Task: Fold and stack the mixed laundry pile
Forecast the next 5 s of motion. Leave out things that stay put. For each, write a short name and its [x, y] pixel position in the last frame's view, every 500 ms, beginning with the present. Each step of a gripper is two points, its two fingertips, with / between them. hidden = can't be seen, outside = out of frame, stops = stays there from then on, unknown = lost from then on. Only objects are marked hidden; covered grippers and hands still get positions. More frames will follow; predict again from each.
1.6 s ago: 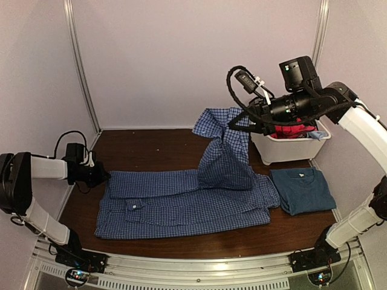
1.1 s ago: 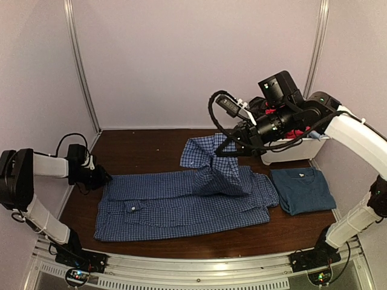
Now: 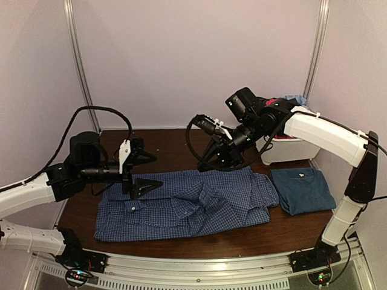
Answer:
blue checked shirt: [184, 204] [185, 204] [186, 205] [186, 205] [185, 204] [184, 204] [184, 204] [181, 204] [171, 202] [157, 196] [153, 193]
robot's left gripper: [157, 159]/[162, 184] [173, 184]/[175, 204] [182, 200]/[189, 212] [192, 212]/[192, 212] [168, 182]/[169, 182] [143, 193]/[143, 193] [123, 184]/[139, 188] [151, 186]/[163, 190] [124, 195]/[137, 198] [108, 167]/[129, 166] [123, 178]/[143, 180]
robot's right gripper: [199, 171]/[198, 169] [214, 169]/[214, 167] [234, 167]/[234, 167] [238, 165]/[238, 165] [236, 168]/[236, 169] [235, 170]/[236, 170] [236, 174]/[236, 174] [227, 195]/[228, 195] [216, 193]/[216, 193] [208, 157]/[209, 156] [215, 185]/[216, 184]

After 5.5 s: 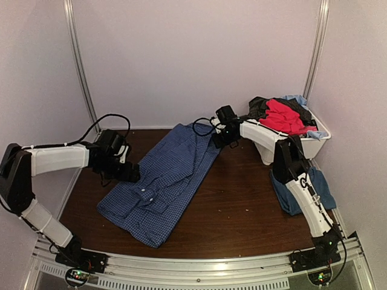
blue checked shirt: [163, 182] [163, 182] [194, 186] [195, 186] [196, 187] [196, 187] [196, 187] [196, 187] [195, 191] [195, 172] [195, 162]
robot's left gripper: [120, 176]/[139, 178] [134, 193]/[142, 194] [168, 202]/[176, 203] [164, 188]/[171, 189] [162, 205]/[170, 206] [144, 221]/[154, 221] [149, 232]/[156, 232] [155, 234]/[158, 234] [160, 230]/[160, 230] [164, 186]/[164, 186] [168, 152]/[168, 152]
robot's right gripper: [218, 144]/[218, 143] [204, 159]/[205, 158] [222, 159]/[223, 159] [210, 187]/[210, 187] [210, 190]/[212, 190] [235, 214]/[239, 214] [238, 229]/[242, 230] [234, 234]/[235, 234] [228, 224]/[228, 224] [227, 185]/[228, 185] [221, 149]/[222, 149]

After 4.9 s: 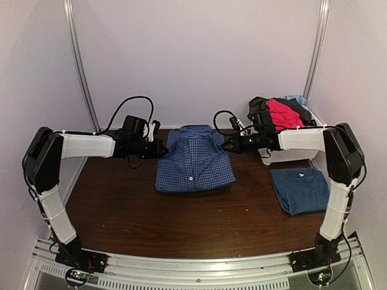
robot's left gripper: [167, 152]/[168, 152] [165, 159]/[166, 159] [153, 144]/[165, 142] [162, 164]/[173, 163] [167, 179]/[177, 179] [159, 174]/[171, 175] [177, 155]/[186, 154] [176, 166]/[183, 165] [172, 166]/[182, 164] [189, 192]/[197, 191] [173, 195]/[181, 194]
robot's right gripper: [221, 148]/[222, 148] [223, 159]/[224, 159] [226, 138]/[233, 140] [214, 166]/[217, 168] [221, 185]/[224, 187] [221, 178]/[225, 179] [202, 162]/[204, 164] [201, 176]/[203, 177] [204, 167]/[208, 170] [202, 196]/[205, 199] [212, 195]/[214, 198]

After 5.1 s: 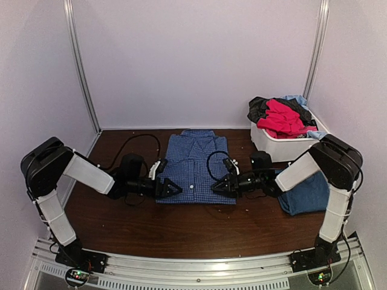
blue checked shirt: [196, 169] [196, 169] [195, 178] [194, 188] [193, 193] [191, 194] [191, 206] [189, 206] [190, 201] [192, 197] [190, 193]
robot's left gripper: [173, 192]/[182, 191] [168, 167]/[177, 164] [155, 186]/[164, 184] [161, 177]/[176, 194] [178, 213]/[180, 234] [186, 220]/[186, 225] [189, 222]/[189, 223] [182, 220]/[182, 221] [185, 201]/[185, 203] [185, 180]/[184, 181] [183, 172]/[183, 178]
robot's right gripper: [211, 187]/[213, 191] [207, 167]/[209, 170] [202, 187]/[204, 188] [199, 165]/[202, 166] [184, 186]/[186, 186] [185, 190]/[187, 190] [183, 215]/[184, 215] [179, 193]/[181, 193] [190, 174]/[193, 175] [189, 176]/[192, 176] [194, 170]/[197, 171]

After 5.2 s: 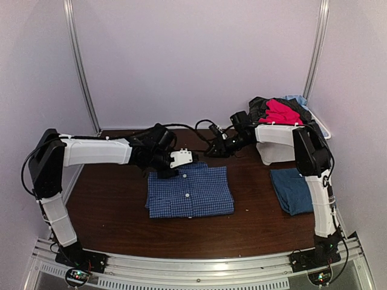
blue checked shirt: [190, 192] [190, 192] [187, 200] [183, 213] [183, 213] [183, 211] [183, 206] [184, 200] [178, 201] [172, 204] [170, 199]
robot's left gripper: [176, 161]/[178, 174] [161, 164]/[170, 171] [161, 193]/[167, 196] [143, 180]/[154, 184] [139, 196]/[149, 196] [143, 188]/[143, 188] [144, 187]/[144, 187] [147, 166]/[147, 166] [154, 154]/[160, 154] [143, 165]/[154, 167] [147, 188]/[156, 189]
robot's right gripper: [205, 155]/[209, 156] [215, 163]/[218, 163] [209, 197]/[211, 197] [213, 184]/[217, 183] [217, 195]/[222, 194] [221, 192]/[221, 192] [223, 195]/[223, 195] [225, 182]/[225, 182] [210, 202]/[211, 202] [206, 179]/[209, 179] [198, 200]/[200, 200]

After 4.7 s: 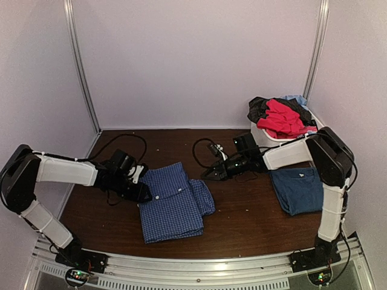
blue checked shirt: [172, 204] [169, 197] [169, 198] [170, 199] [173, 200] [175, 201] [177, 201] [182, 202] [184, 202] [184, 203] [196, 194]
robot's left gripper: [143, 197]/[152, 198] [142, 171]/[152, 172] [176, 175]/[188, 180] [183, 187]/[195, 193] [188, 189]/[189, 189] [189, 187]/[189, 187] [195, 188]/[195, 189] [198, 193]/[202, 194] [185, 180]/[195, 183] [172, 164]/[181, 165] [159, 189]/[164, 190]
robot's right gripper: [201, 178]/[203, 178] [194, 210]/[196, 211] [204, 179]/[205, 181] [201, 186]/[202, 188] [199, 185]/[199, 186] [198, 190]/[199, 190] [197, 190]/[198, 191] [200, 191]/[201, 192] [224, 184]/[228, 186] [196, 191]/[199, 192] [202, 182]/[206, 182]

